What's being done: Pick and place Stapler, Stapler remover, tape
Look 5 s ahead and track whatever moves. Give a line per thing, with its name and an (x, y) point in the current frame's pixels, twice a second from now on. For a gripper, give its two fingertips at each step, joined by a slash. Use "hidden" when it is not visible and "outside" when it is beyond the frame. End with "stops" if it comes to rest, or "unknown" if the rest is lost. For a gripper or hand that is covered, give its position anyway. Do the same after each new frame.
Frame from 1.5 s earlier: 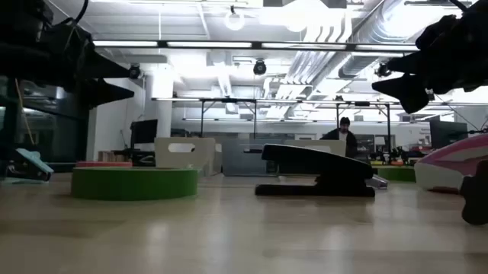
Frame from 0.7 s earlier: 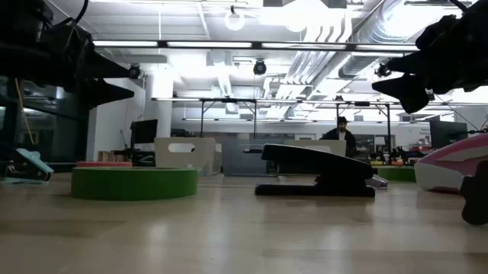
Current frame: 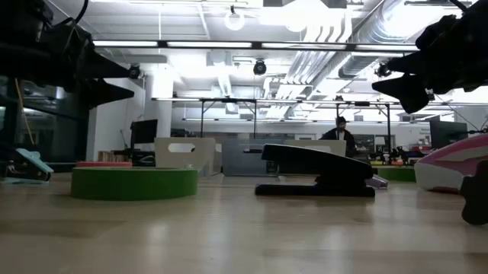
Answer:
robot's right gripper: (387, 69)/(374, 87) (387, 69)/(373, 87) (387, 69)/(374, 87) (387, 69)/(374, 87) (384, 70)/(373, 89) (382, 69)/(373, 91) (382, 71)/(383, 86) (374, 71)/(386, 81) (388, 98)/(399, 100) (395, 132)/(411, 131) (388, 154)/(410, 153)

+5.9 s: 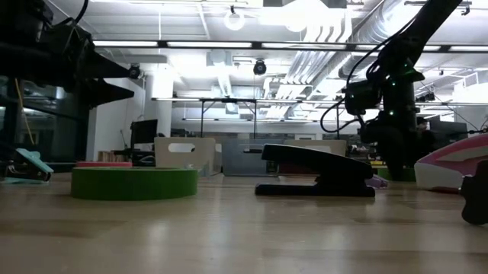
green tape roll: (397, 174) (409, 174) (402, 151) (363, 112) (339, 115) (314, 118) (299, 122) (321, 126) (328, 135) (330, 142) (330, 145)
robot's right gripper: (402, 182)/(416, 180) (409, 181)/(413, 181) (400, 153)/(403, 153) (362, 113)/(361, 114) (310, 113)/(310, 115) (286, 97)/(288, 102) (289, 102)/(291, 108) (314, 105)/(315, 112) (322, 116)/(323, 122) (321, 122)/(323, 132) (321, 120)/(323, 134)

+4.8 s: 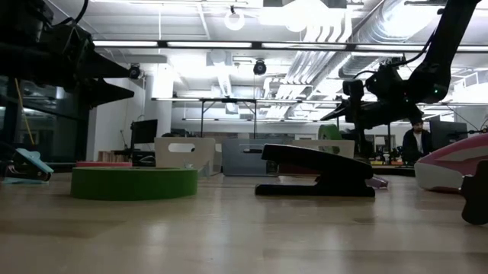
robot's right gripper: (321, 121)/(324, 134) (319, 119)/(322, 133) (313, 123)/(317, 135) (319, 132)/(326, 140) (326, 134)/(334, 140) (318, 126)/(327, 135) (318, 128)/(327, 136) (316, 119)/(323, 126) (321, 92)/(322, 96) (336, 76)/(336, 81) (337, 72)/(336, 74)

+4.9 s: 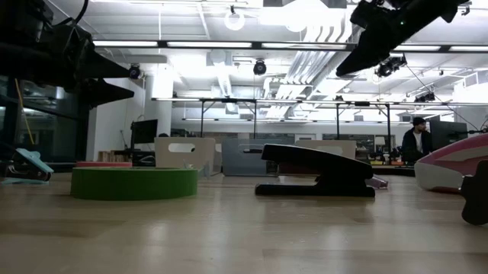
red tape roll: (104, 168) (104, 168) (104, 168) (104, 168) (104, 168) (104, 168) (104, 168) (104, 168) (97, 168) (92, 167) (94, 163)
robot's left gripper: (134, 97)/(131, 79) (135, 92)/(133, 71) (127, 99)/(137, 78) (116, 108)/(131, 89) (111, 117)/(127, 112) (105, 147)/(121, 146) (106, 155)/(114, 157) (96, 166)/(102, 172) (90, 175)/(94, 178) (89, 176)/(92, 178) (94, 167)/(96, 168)

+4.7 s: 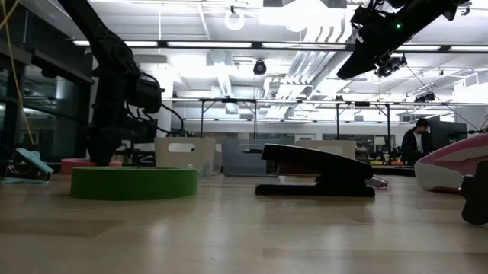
red tape roll: (91, 167) (96, 160) (105, 149) (138, 115) (179, 83) (226, 43) (249, 10) (257, 3) (263, 5) (267, 6) (267, 7)
robot's left gripper: (91, 174)/(94, 175) (96, 167)/(98, 167) (115, 151)/(117, 151) (150, 116)/(153, 115) (191, 80)/(194, 78) (238, 31)/(239, 26) outside outside outside stops
robot's right gripper: (337, 76)/(341, 78) (338, 76)/(341, 78) (338, 77)/(341, 79) (337, 76)/(341, 79) (335, 72)/(339, 77) (325, 57)/(330, 64) (307, 43)/(312, 54) (300, 21)/(305, 34) (280, 13)/(285, 25) (269, 18)/(273, 30) (269, 15)/(272, 24)

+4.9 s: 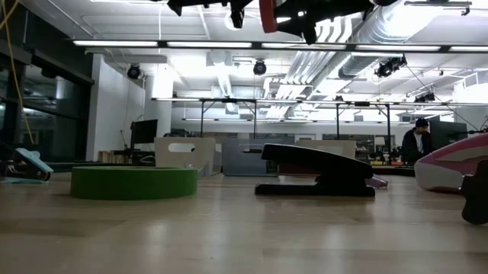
red tape roll: (267, 7) (267, 7) (268, 8) (272, 12) (285, 36) (302, 73) (311, 115) (313, 140) (317, 149) hidden hidden
robot's left gripper: outside outside outside outside (234, 16)/(236, 3) (221, 12)/outside (218, 19)/(220, 8) (216, 22)/(219, 11) (216, 22)/(219, 11) (216, 22)/(219, 11) (213, 27)/(216, 16)
robot's right gripper: (269, 16)/(272, 26) (269, 13)/(271, 19) (270, 15)/(271, 19) (272, 20)/(274, 24) (290, 51)/(292, 54) (309, 80)/(312, 81) (316, 122)/(320, 123) (321, 142)/(324, 142) (323, 152)/(326, 152) (321, 154)/(327, 153) (316, 129)/(324, 129)

